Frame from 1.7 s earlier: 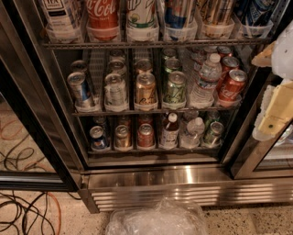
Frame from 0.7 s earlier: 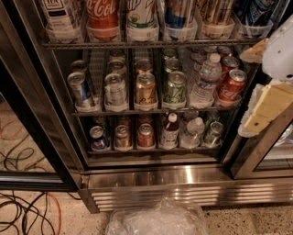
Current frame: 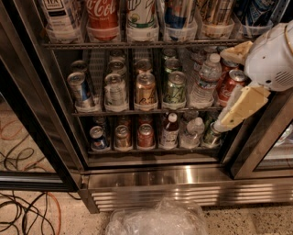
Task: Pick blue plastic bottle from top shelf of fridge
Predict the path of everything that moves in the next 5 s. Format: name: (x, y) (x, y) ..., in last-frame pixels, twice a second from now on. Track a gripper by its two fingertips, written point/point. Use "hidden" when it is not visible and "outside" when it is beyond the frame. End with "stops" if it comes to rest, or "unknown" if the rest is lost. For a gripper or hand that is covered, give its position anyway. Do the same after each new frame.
robot gripper: (217, 127)/(221, 54) (207, 124)/(213, 56) (201, 123)/(211, 56) (193, 122)/(210, 56) (177, 118)/(207, 54) (161, 116)/(197, 53) (153, 111)/(196, 54) (141, 101)/(195, 53) (127, 84)/(195, 50) (125, 85)/(193, 49) (115, 91)/(185, 49)

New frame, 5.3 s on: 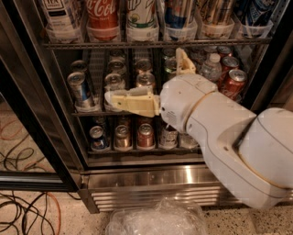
robot gripper: (106, 96)/(179, 50) (90, 97)/(165, 48) (76, 92)/(153, 43) (63, 85)/(142, 36) (56, 79)/(137, 33) (56, 70)/(134, 26) (51, 68)/(125, 24) (38, 68)/(114, 27) (17, 59)/(105, 27) (29, 51)/(117, 23) (27, 52)/(116, 22)

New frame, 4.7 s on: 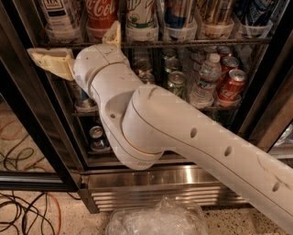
robot gripper: (28, 51)/(117, 22) (27, 52)/(115, 22) (17, 53)/(108, 23) (10, 51)/(99, 24) (17, 47)/(92, 24) (24, 42)/(85, 24) (27, 37)/(81, 21) (28, 31)/(79, 16) (31, 27)/(80, 12) (36, 18)/(83, 5) (36, 12)/(81, 1)

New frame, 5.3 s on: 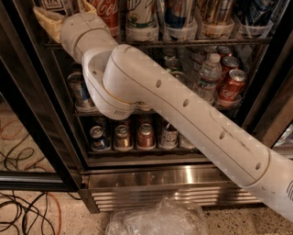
tea bottle with blue-white label and white cap: (60, 13) (59, 13) (59, 13) (59, 13) (59, 12) (58, 12) (57, 11) (57, 11) (54, 7) (50, 3) (46, 1)
robot gripper: (35, 9)/(81, 0) (30, 8)/(77, 0) (30, 7)/(76, 0) (33, 6)/(75, 0) (36, 5)/(75, 0) (36, 4)/(74, 0) (35, 4)/(74, 0) (34, 3)/(73, 0) (32, 1)/(72, 0) (25, 0)/(65, 0) (21, 0)/(61, 0)

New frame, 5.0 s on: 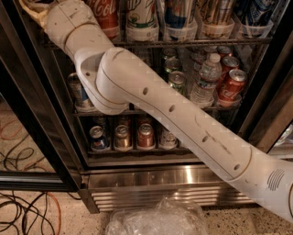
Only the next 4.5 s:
tea bottle with blue-white label and white cap: (46, 1) (45, 2) (46, 5) (46, 8) (46, 9) (42, 15) (40, 22) (53, 35) (71, 45) (85, 60)
robot gripper: (21, 0)/(61, 0) (21, 2)/(61, 0) (25, 9)/(66, 0) (27, 15)/(69, 0) (27, 17)/(68, 0) (27, 29)/(62, 1) (27, 41)/(56, 3) (38, 55)/(73, 22) (51, 67)/(90, 38) (66, 81)/(104, 56)

